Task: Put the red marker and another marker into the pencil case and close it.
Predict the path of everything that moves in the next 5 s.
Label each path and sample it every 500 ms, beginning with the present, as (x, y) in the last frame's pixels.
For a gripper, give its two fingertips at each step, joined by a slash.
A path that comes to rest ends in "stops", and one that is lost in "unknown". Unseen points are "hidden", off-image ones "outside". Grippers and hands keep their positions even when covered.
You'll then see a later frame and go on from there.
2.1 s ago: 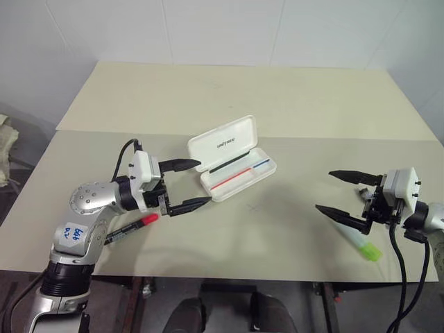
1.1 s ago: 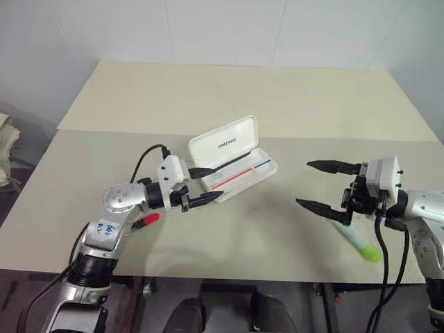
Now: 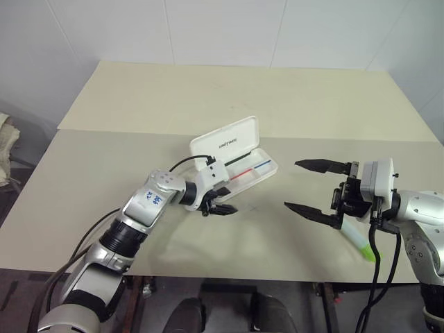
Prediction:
white pencil case: (234, 159) (243, 162) (247, 167) (253, 178) (257, 185) (259, 189) stops
black marker with red cap: hidden (129, 230) (129, 230) hidden hidden hidden (129, 230) (129, 230) (129, 230) (132, 228) (157, 211)
left gripper: (231, 192)/(238, 210) (226, 198)/(228, 203) (228, 204)/(230, 209) (232, 209)/(234, 222) (236, 209)/(238, 233) (232, 206)/(235, 237) (193, 197)/(202, 228) (130, 206)/(146, 233) (126, 215)/(137, 240) (138, 222)/(142, 230) (165, 205)/(169, 213)
right gripper: (294, 163)/(284, 203) (293, 153)/(282, 196) (293, 148)/(282, 191) (293, 154)/(283, 197) (293, 160)/(283, 201) (288, 162)/(280, 202) (273, 166)/(271, 207) (260, 181)/(268, 224) (265, 177)/(272, 216) (267, 176)/(274, 217) (274, 174)/(279, 215)

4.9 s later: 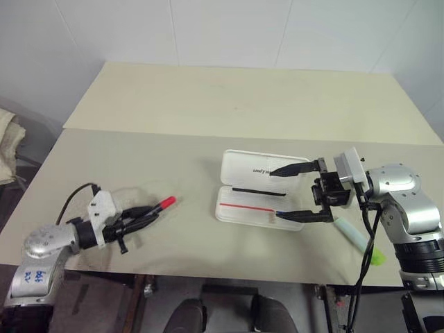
black marker with red cap: (147, 214) (199, 200) (239, 197) (255, 194) (254, 200) (253, 199) (249, 198) (247, 198) (243, 198) (243, 200) (246, 200)
pale highlighter with green cap: (360, 241) (360, 241) (361, 242) (364, 242) (364, 242) (364, 242) (359, 238) (351, 232) (332, 216) (295, 190) (239, 205)
small black and white eraser: hidden hidden hidden hidden hidden (375, 200) (369, 197) (367, 196) (361, 193) hidden (368, 196)
left gripper: (155, 207)/(159, 215) (205, 194)/(208, 203) (243, 191)/(245, 202) (259, 187)/(261, 200) (273, 182)/(273, 216) (242, 175)/(246, 212) (207, 171)/(211, 209) (194, 171)/(197, 209) (187, 179)/(188, 217) (181, 187)/(180, 225) (179, 189)/(180, 226)
right gripper: (269, 174)/(275, 215) (293, 175)/(293, 214) (312, 178)/(306, 216) (318, 178)/(306, 216) (320, 179)/(305, 212) (350, 212)/(328, 231) (362, 227)/(348, 250) (356, 224)/(344, 243) (337, 212)/(327, 226) (300, 187)/(293, 200) (243, 198)/(240, 214)

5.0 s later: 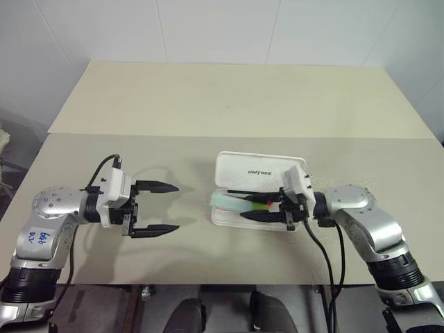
pale highlighter with green cap: (239, 205) (243, 211) (238, 214) (237, 216) (237, 215) (235, 215) (234, 215) (236, 216) stops
small black and white eraser: (368, 196) (364, 194) (362, 191) hidden hidden (357, 191) (356, 191) hidden (282, 211) stops
left gripper: (179, 189)/(180, 226) (183, 190)/(185, 229) (184, 187)/(185, 225) (192, 185)/(195, 223) (209, 181)/(212, 219) (229, 175)/(233, 212) (232, 172)/(237, 210) (228, 173)/(233, 210) (220, 181)/(224, 217) stops
right gripper: (243, 198)/(240, 214) (245, 203)/(243, 219) (239, 193)/(239, 221) (273, 179)/(264, 207) (338, 174)/(313, 187) (364, 182)/(337, 187) (352, 183)/(342, 186) (311, 180)/(307, 185) (278, 201)/(276, 208) (272, 205)/(271, 218) (271, 201)/(270, 224)

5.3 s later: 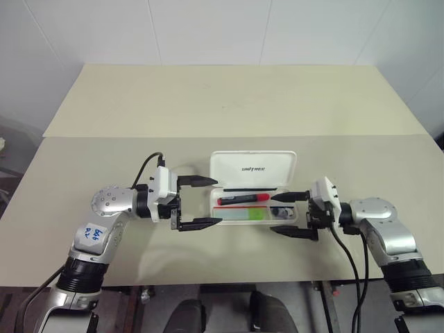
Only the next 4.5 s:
white pencil case: (254, 187) (254, 187) (254, 187) (254, 187) (255, 192) (255, 200) (256, 203) stops
left gripper: (219, 182)/(223, 219) (208, 185)/(210, 207) (194, 188)/(195, 191) (197, 165)/(197, 167) (212, 162)/(212, 164) (226, 176)/(227, 179) (243, 192)/(244, 195) (251, 201)/(252, 204) (218, 185)/(221, 191) (190, 172)/(197, 195)
right gripper: (271, 198)/(269, 228) (289, 184)/(286, 215) (312, 170)/(306, 202) (314, 168)/(307, 200) (315, 169)/(308, 201) (316, 171)/(308, 204) (319, 172)/(309, 207) (316, 174)/(306, 208) (309, 172)/(300, 205) (310, 169)/(302, 200)

